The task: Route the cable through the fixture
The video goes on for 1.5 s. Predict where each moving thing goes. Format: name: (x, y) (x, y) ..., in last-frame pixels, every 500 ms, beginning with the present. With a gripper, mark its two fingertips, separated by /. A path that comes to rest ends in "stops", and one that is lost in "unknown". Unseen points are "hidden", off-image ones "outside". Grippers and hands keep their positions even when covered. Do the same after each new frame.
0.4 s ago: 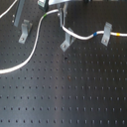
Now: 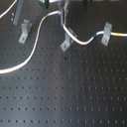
white cable with colored bands: (64, 27) (68, 27) (72, 28) (71, 28)
robot gripper: (62, 25)/(65, 25) (66, 26)/(69, 26) (71, 27)/(73, 26) (69, 27)/(72, 26)

